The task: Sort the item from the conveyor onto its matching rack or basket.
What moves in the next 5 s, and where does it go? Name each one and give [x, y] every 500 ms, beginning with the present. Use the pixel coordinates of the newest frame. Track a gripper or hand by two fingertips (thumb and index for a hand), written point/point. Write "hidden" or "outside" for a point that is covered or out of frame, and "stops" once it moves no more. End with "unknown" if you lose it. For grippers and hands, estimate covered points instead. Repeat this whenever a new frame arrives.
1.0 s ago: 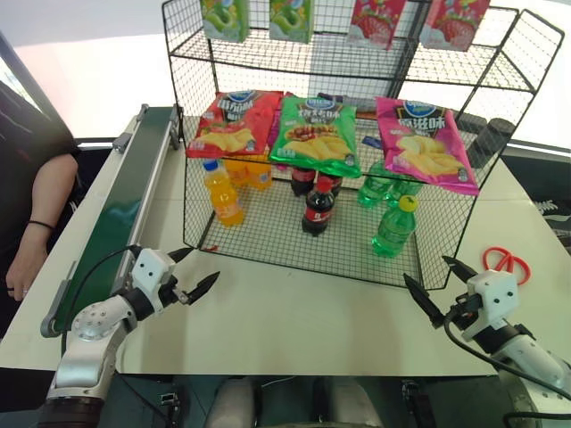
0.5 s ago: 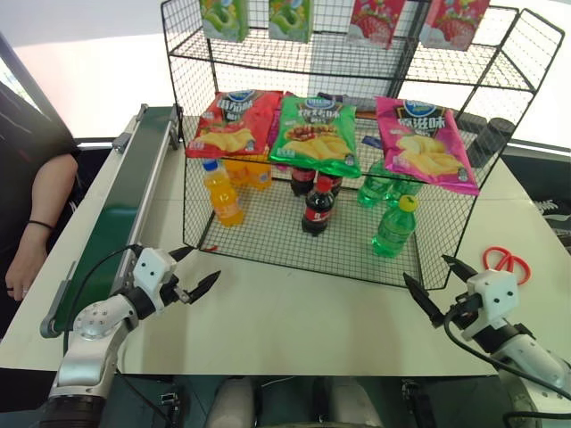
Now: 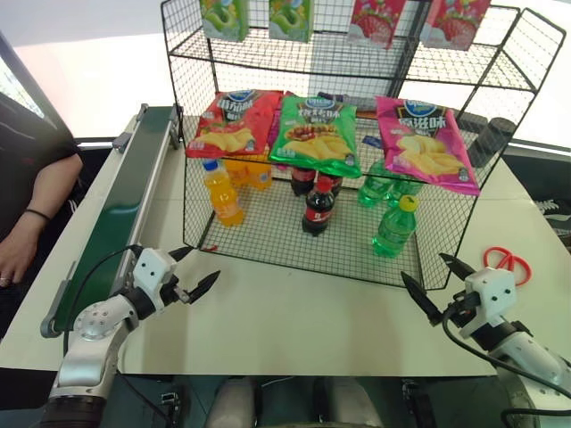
green soda bottle with yellow cap: [394, 227] [394, 227] [394, 227] [393, 226] [273, 236] [79, 92] [136, 74] [140, 94] [129, 114] [119, 136] [105, 163]
left gripper: [194, 246]/[221, 270] [193, 254]/[219, 277] [194, 250]/[221, 274] [194, 247]/[222, 271] [194, 247]/[221, 271] [191, 251]/[219, 273] [151, 238]/[186, 250] [71, 238]/[114, 231] [69, 236]/[111, 224] [78, 233]/[120, 222] [79, 232]/[122, 221]
right gripper: [401, 271]/[439, 253] [400, 275]/[438, 258] [400, 274]/[438, 257] [400, 273]/[438, 255] [399, 270]/[437, 251] [391, 263]/[427, 244] [381, 260]/[417, 240] [371, 261]/[405, 241] [344, 260]/[377, 237] [304, 285]/[328, 250] [287, 299]/[306, 259]
human hand: [23, 273]/[15, 284] [7, 212]/[1, 219] [238, 238]/[234, 251] [396, 224]/[414, 215] [252, 227]/[268, 205] [47, 62]/[71, 55] [119, 55]/[130, 49] [88, 41]/[106, 41] outside outside outside

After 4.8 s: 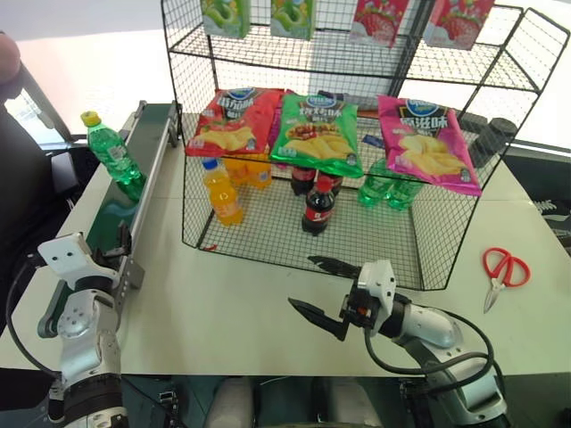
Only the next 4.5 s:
green soda bottle with yellow cap: [112, 150] [95, 183] [78, 216] [122, 229] [210, 234] [297, 239] [326, 233] [368, 224] [392, 218] [391, 218]
left gripper: [81, 232]/[124, 221] [76, 231]/[118, 220] [71, 230]/[113, 219] [118, 232]/[150, 233] [206, 233]/[228, 252] [295, 235]/[306, 270] [293, 237]/[306, 272] [277, 232]/[296, 265] [272, 227]/[293, 260] [273, 228]/[294, 261]
right gripper: [287, 298]/[307, 258] [286, 301]/[305, 260] [286, 304]/[304, 263] [285, 294]/[304, 253] [284, 277]/[306, 237] [283, 259]/[308, 220] [306, 243]/[337, 215] [346, 225]/[382, 210] [376, 213]/[411, 210] [372, 211]/[414, 210]
human hand: outside outside [8, 241]/[3, 259] [36, 249]/[27, 261] [37, 258]/[28, 269] [38, 267]/[29, 277] [39, 266]/[30, 276] [38, 267]/[29, 277] stops

